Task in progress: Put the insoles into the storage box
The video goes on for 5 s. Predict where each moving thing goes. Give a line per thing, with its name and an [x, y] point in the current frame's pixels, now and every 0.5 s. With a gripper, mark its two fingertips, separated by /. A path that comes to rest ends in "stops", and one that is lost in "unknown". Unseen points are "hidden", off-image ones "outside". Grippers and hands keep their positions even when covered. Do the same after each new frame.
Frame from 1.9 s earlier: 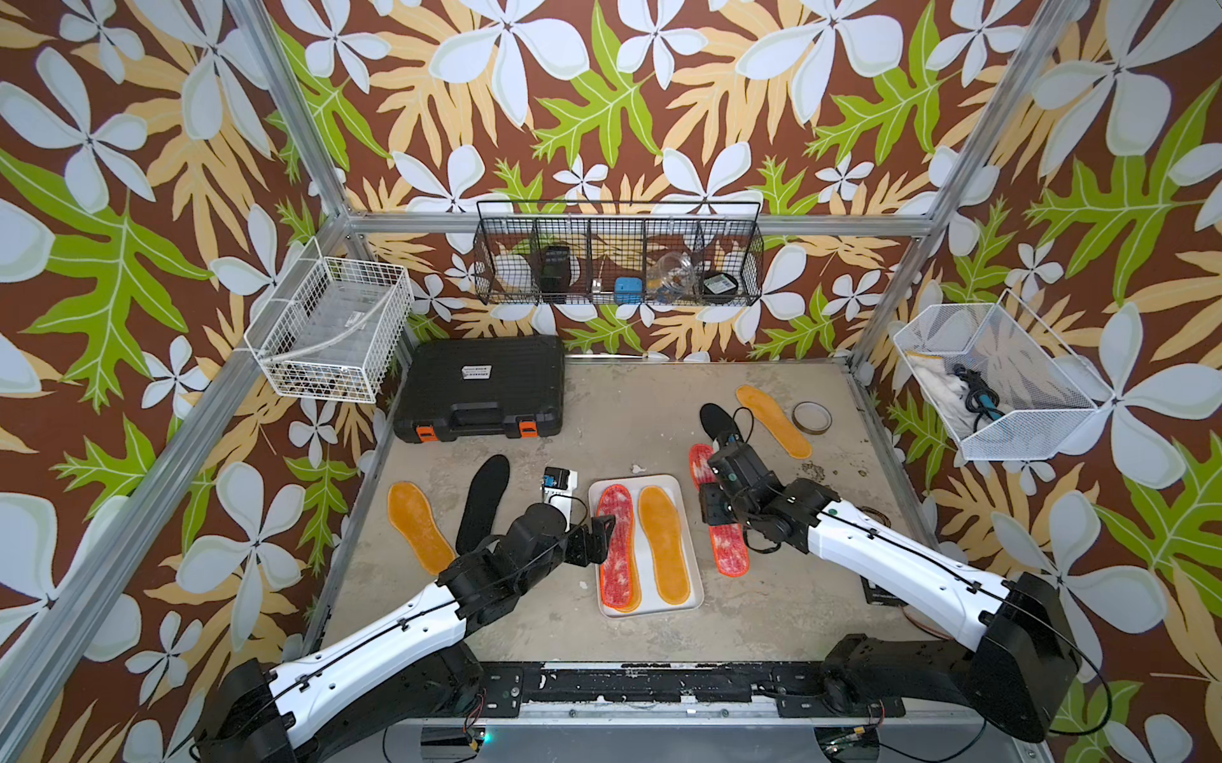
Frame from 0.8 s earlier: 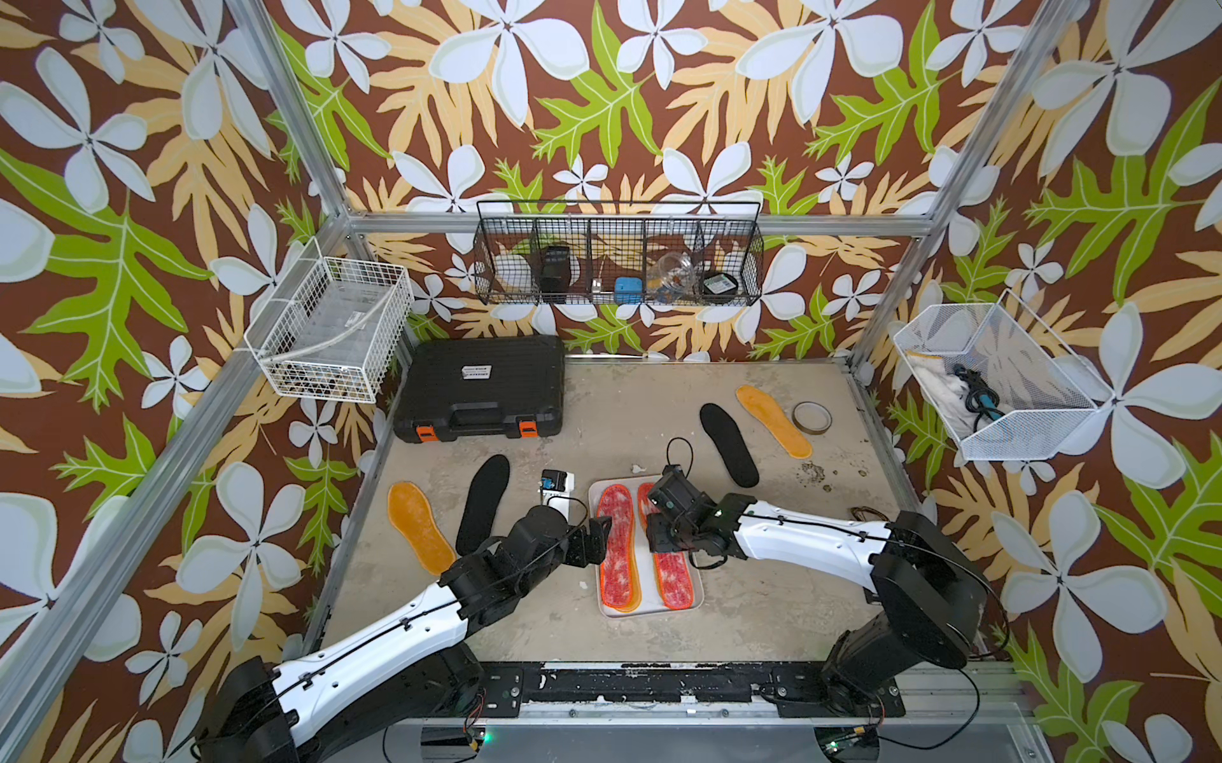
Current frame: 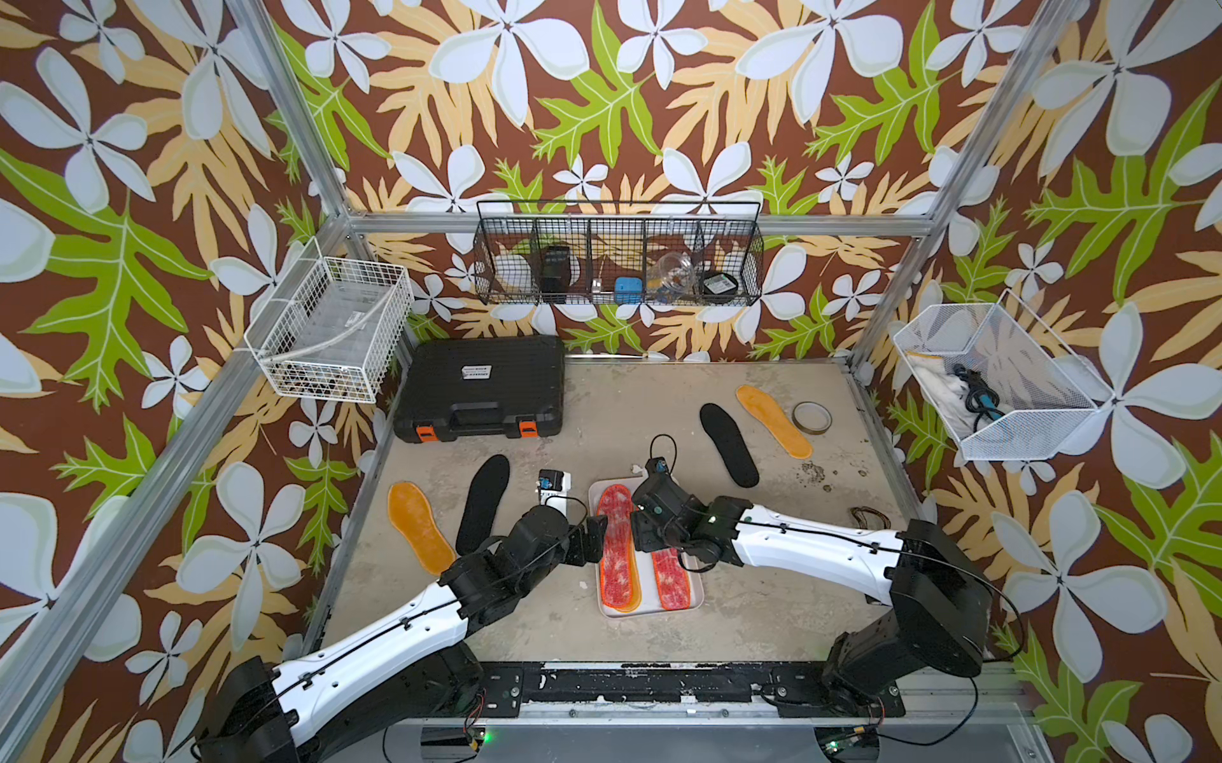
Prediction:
black insole: [483, 504] [483, 504] [483, 504] [483, 504] [485, 505] [493, 509] [497, 508] [500, 499] [542, 495] [598, 519] [617, 537]
robot's left gripper: [561, 514]/[605, 519] [472, 510]/[518, 492] [467, 514]/[514, 507] [457, 496]/[504, 489] [457, 501]/[503, 494] [478, 510]/[523, 501] [480, 515]/[510, 507] [485, 504]/[512, 497] [536, 485]/[566, 480] [600, 511]/[630, 505] [603, 537]/[633, 532]
robot's right gripper: [633, 525]/[665, 518] [664, 499]/[701, 492] [680, 487]/[718, 481] [676, 485]/[714, 477] [678, 481]/[717, 474] [678, 479]/[717, 472] [679, 476]/[719, 469] [681, 476]/[721, 468] [683, 476]/[723, 469] [691, 482]/[731, 477] [690, 484]/[731, 479]

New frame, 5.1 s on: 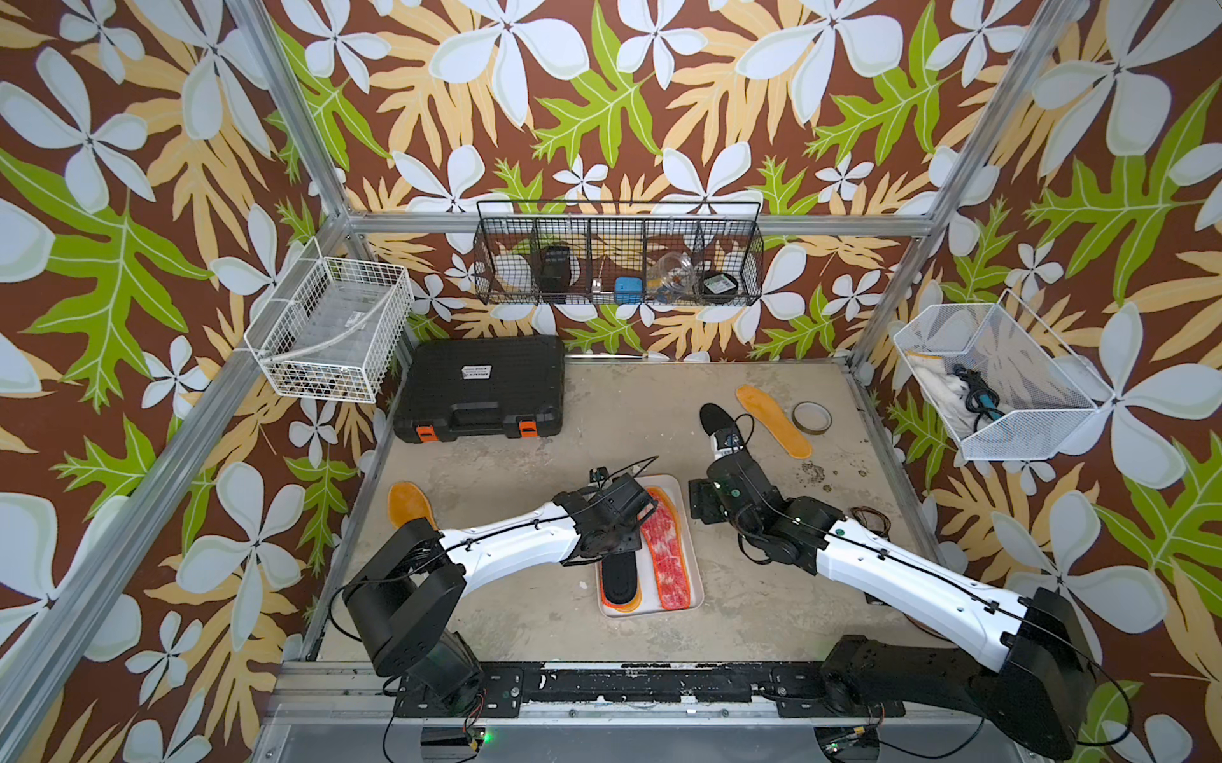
robot's left gripper: [604, 540]/[634, 535] [599, 548]/[630, 543] [597, 546]/[636, 540] [585, 501]/[628, 494] [573, 492]/[613, 494] [578, 500]/[621, 517] [580, 503]/[623, 522] [573, 503]/[618, 519] stops
robot's right gripper: [690, 485]/[731, 479] [689, 486]/[730, 480] [688, 486]/[729, 480] [701, 475]/[744, 470] [738, 460]/[782, 462] [714, 435]/[758, 433] [707, 438]/[747, 433] [710, 434]/[739, 432] [707, 464]/[737, 464] [723, 449]/[764, 450] [721, 453]/[761, 453]

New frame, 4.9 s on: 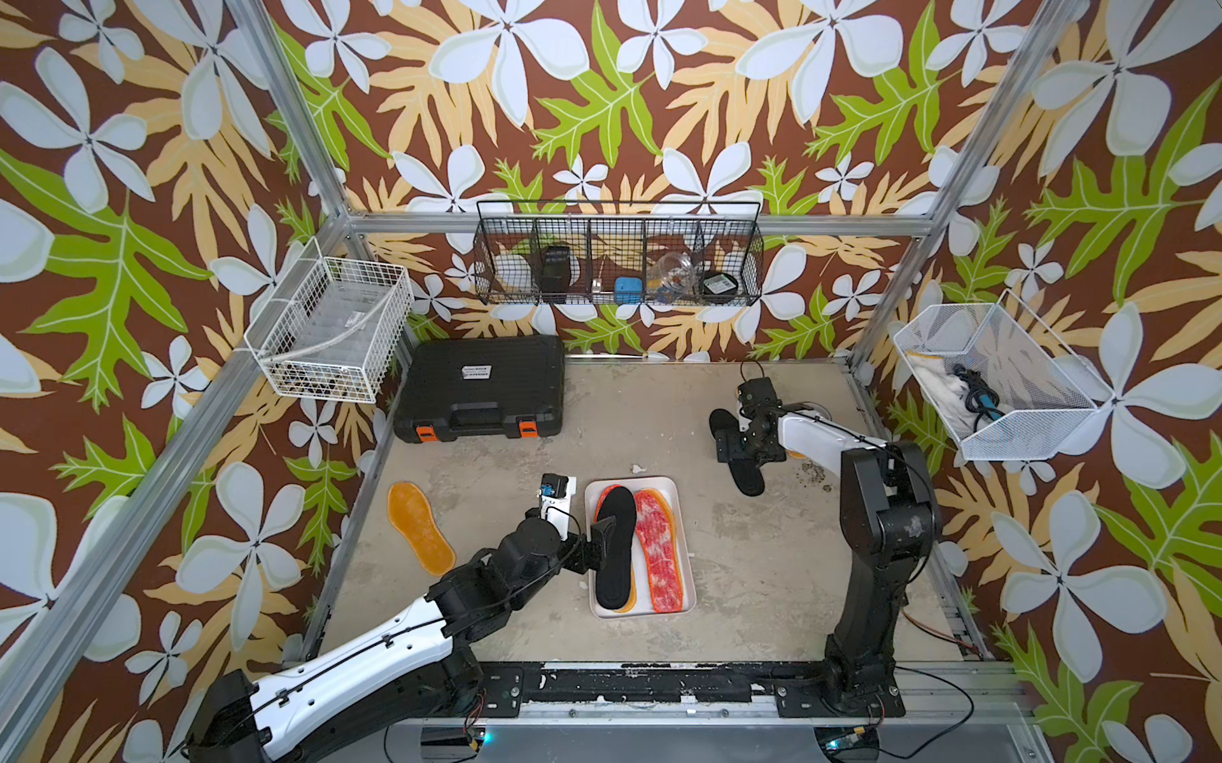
black insole: [737, 452] [737, 452] [737, 473] [720, 483] [677, 508] [662, 531] [657, 538] stops
robot's right gripper: [721, 453]/[762, 453] [723, 452]/[754, 453] [724, 472]/[750, 473] [705, 483]/[733, 484] [657, 510]/[686, 511] [647, 528]/[679, 530] [639, 534]/[675, 536] [641, 534]/[679, 536] [630, 521]/[642, 518] [622, 519]/[636, 515] [609, 529]/[632, 522]

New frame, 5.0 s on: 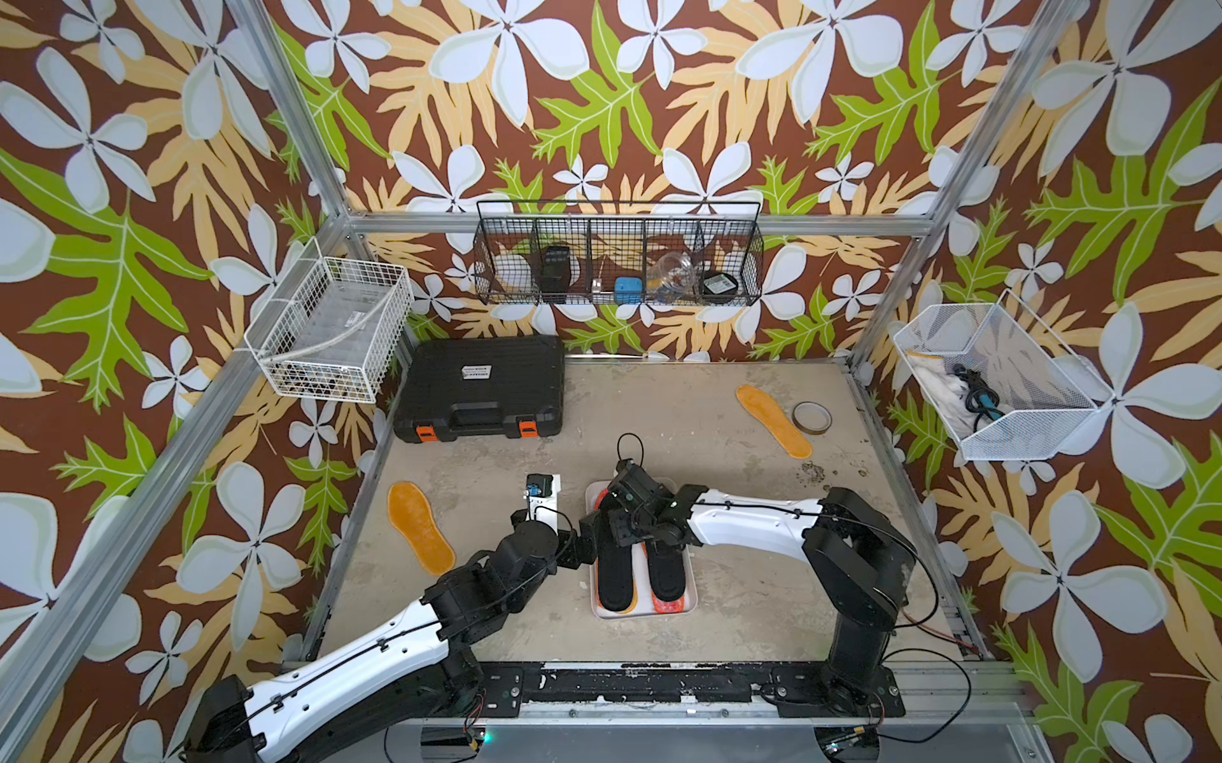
orange insole: [420, 526] [420, 526] [420, 526] [420, 526] [420, 526] [420, 526] [420, 526] [422, 528] [427, 521] [467, 523] [509, 526]
robot's left gripper: [553, 507]/[599, 514] [553, 507]/[599, 514] [554, 512]/[600, 518] [554, 513]/[601, 520] [544, 491]/[593, 490] [429, 496]/[470, 465] [403, 547]/[437, 508] [402, 551]/[434, 512] [406, 533]/[432, 506] [461, 515]/[486, 499] [518, 525]/[545, 516]
robot's right gripper: [611, 528]/[634, 522] [600, 519]/[625, 511] [628, 519]/[657, 510] [625, 524]/[649, 516] [661, 449]/[696, 444] [656, 477]/[688, 470] [665, 485]/[698, 475] [669, 481]/[703, 472] [669, 478]/[704, 471] [674, 473]/[709, 466] [690, 475]/[726, 473]

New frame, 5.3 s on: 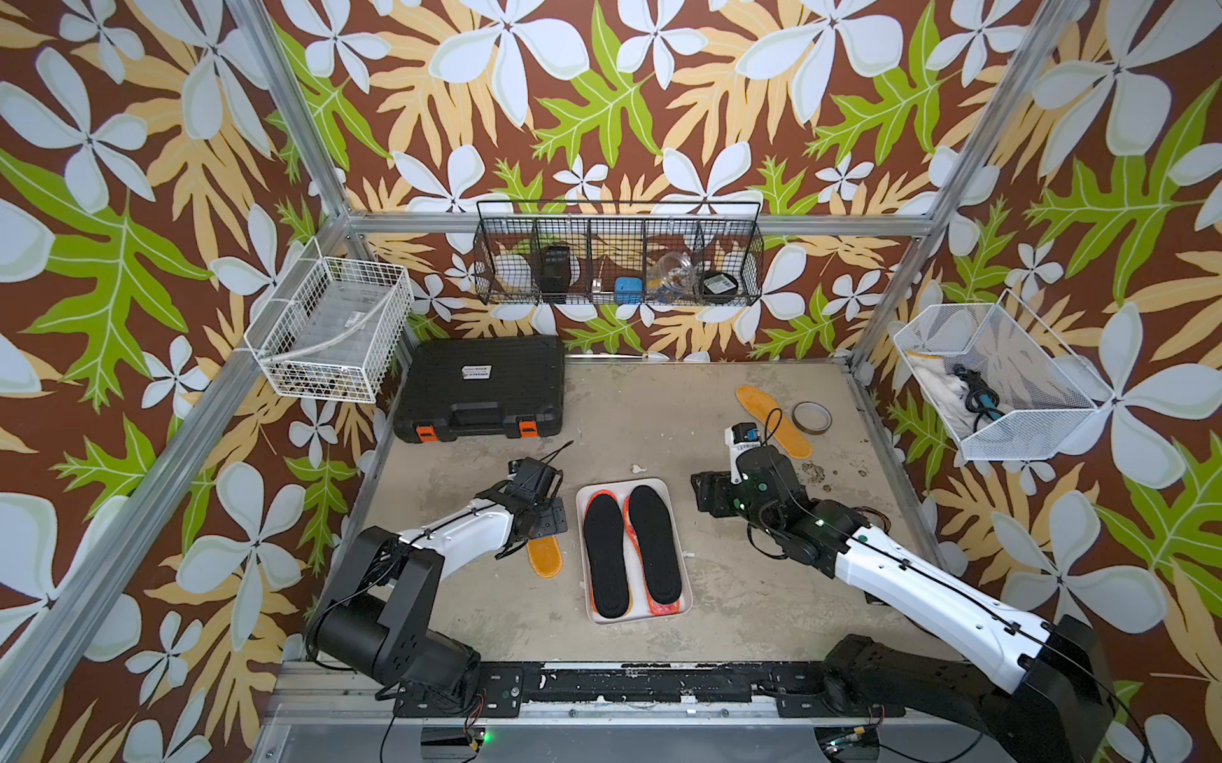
orange insole: [537, 528] [538, 526] [538, 527] [544, 530] [556, 532] [557, 531] [559, 529] [552, 524] [585, 529] [613, 538] [617, 547]
robot's left gripper: [513, 530]/[557, 520] [521, 518]/[552, 513] [520, 524]/[550, 518] [517, 516]/[548, 510] [521, 516]/[562, 511] [534, 538]/[575, 537] [547, 523]/[577, 522] [536, 517]/[567, 516] [574, 507]/[606, 506] [593, 537]/[626, 535] [602, 544]/[636, 538]

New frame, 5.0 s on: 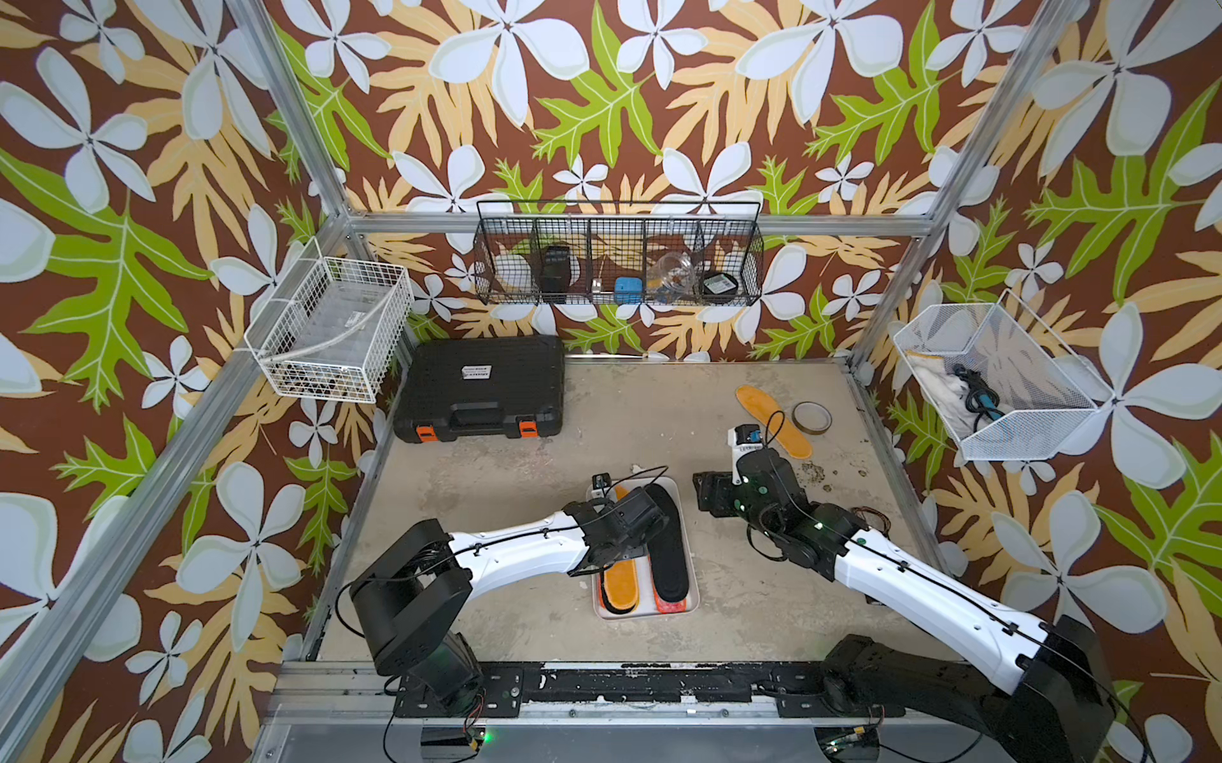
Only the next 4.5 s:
orange insole: [773, 422] [773, 422] [773, 422] [775, 422] [778, 414] [784, 404] [785, 402] [785, 402] [775, 414] [737, 469]
robot's left gripper: [602, 544]/[636, 538] [587, 539]/[629, 533] [576, 497]/[630, 497] [567, 501]/[619, 509] [570, 507]/[621, 515] [565, 509]/[617, 516] stops
robot's right gripper: [694, 477]/[731, 476] [697, 470]/[737, 470] [761, 420]/[806, 431] [772, 413]/[813, 419] [772, 420]/[812, 422] [774, 386]/[815, 387] [759, 389]/[798, 391] [766, 392]/[804, 395] [758, 392]/[785, 395] [713, 448]/[741, 449]

